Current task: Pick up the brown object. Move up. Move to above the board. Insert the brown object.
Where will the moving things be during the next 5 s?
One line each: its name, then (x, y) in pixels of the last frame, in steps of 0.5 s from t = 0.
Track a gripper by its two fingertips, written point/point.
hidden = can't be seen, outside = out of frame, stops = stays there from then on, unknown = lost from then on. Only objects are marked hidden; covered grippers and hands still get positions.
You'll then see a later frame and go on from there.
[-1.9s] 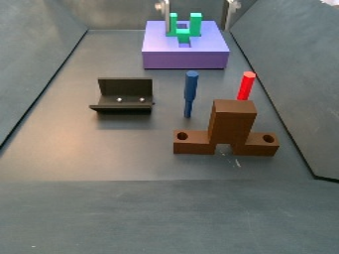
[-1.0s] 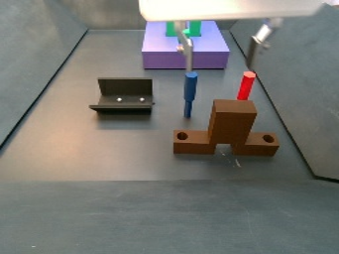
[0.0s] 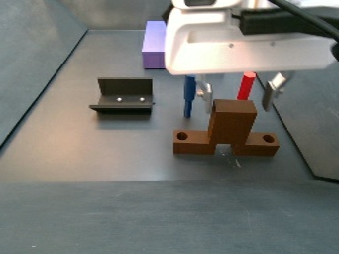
brown T-shaped block with two holes: (228, 130) (232, 131) (234, 131) (234, 131) (233, 130) (232, 129) (231, 128) (235, 124) (240, 106) (266, 22) (272, 5)
gripper: (207, 108)/(261, 107) (211, 112)/(264, 113) (211, 120)/(262, 117) (211, 122)/(262, 119) (220, 120)/(251, 119) (220, 117)/(243, 116) (221, 119)/(243, 118) (223, 116)/(245, 115) (230, 90)/(254, 89) outside outside

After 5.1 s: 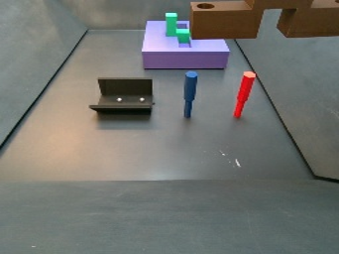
brown T-shaped block with two holes: (271, 5) hidden hidden hidden hidden hidden (191, 0) (188, 1) (185, 5) (185, 9) (185, 15)

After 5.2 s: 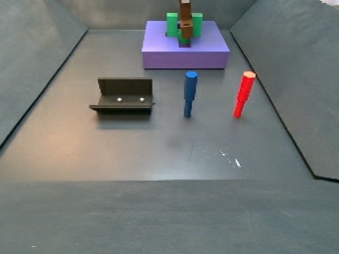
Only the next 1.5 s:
brown T-shaped block with two holes: (185, 17) (184, 23) (182, 25) (183, 29)
gripper: outside (182, 3)/(182, 7) (179, 7)/(180, 11) (180, 12)/(180, 16)

